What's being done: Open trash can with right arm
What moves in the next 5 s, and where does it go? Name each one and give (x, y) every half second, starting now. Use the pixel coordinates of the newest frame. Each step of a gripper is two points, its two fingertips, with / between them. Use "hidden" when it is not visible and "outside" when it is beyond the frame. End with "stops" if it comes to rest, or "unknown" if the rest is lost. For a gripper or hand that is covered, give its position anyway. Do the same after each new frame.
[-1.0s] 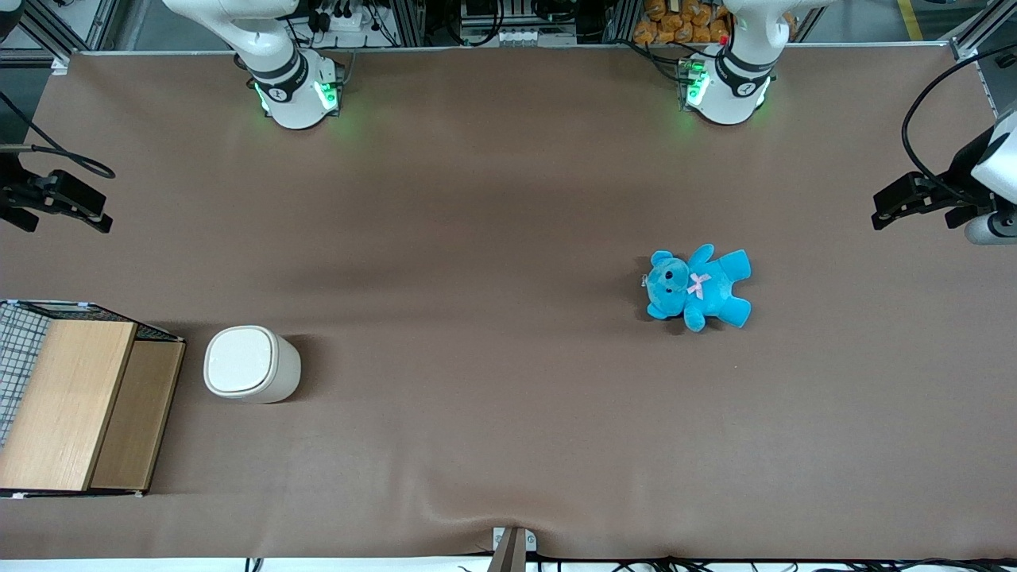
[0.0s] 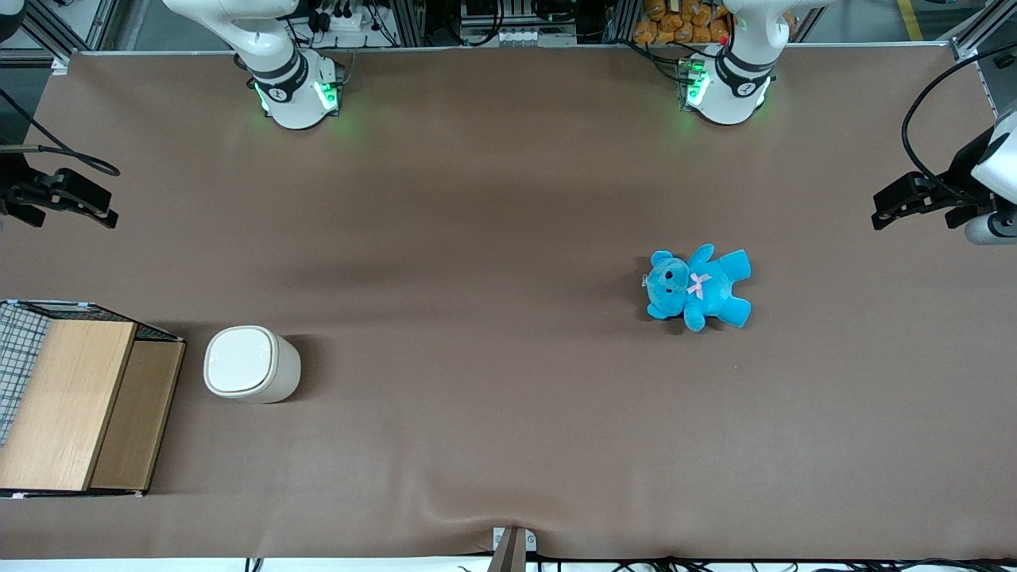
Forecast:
gripper: (48, 223)/(114, 223) (54, 227)/(120, 227) (104, 267)/(163, 264) (158, 305)/(206, 302) (205, 329)/(211, 329) (221, 333)/(222, 333) (222, 345)/(222, 345) (218, 356)/(219, 356) stops

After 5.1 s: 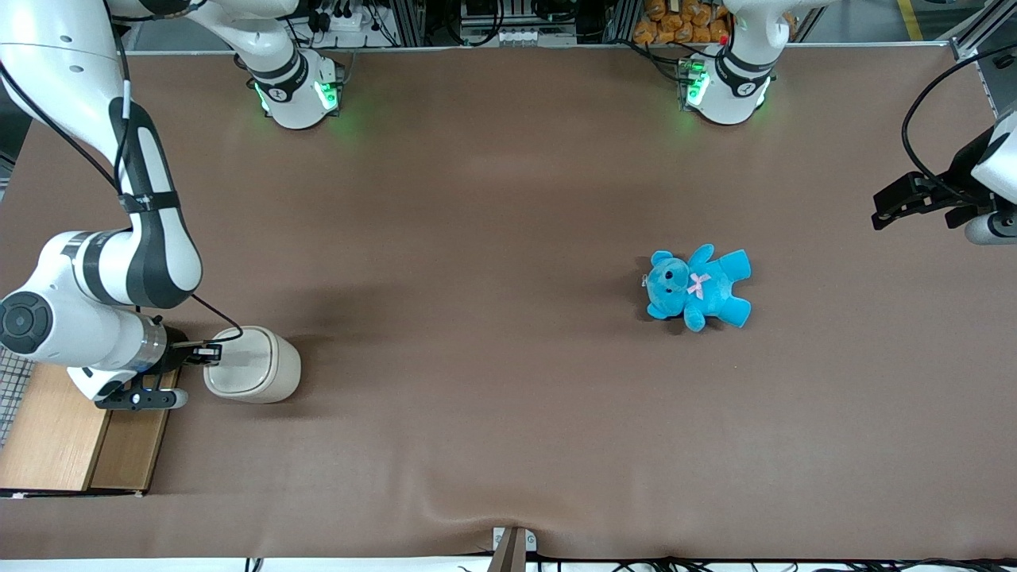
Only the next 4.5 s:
gripper: (215, 360)/(216, 360) (215, 361)/(216, 361) (216, 357)/(217, 357) (213, 339)/(226, 339) (194, 322)/(245, 322) (131, 303)/(184, 301) (76, 244)/(134, 244) (55, 218)/(118, 219) stops

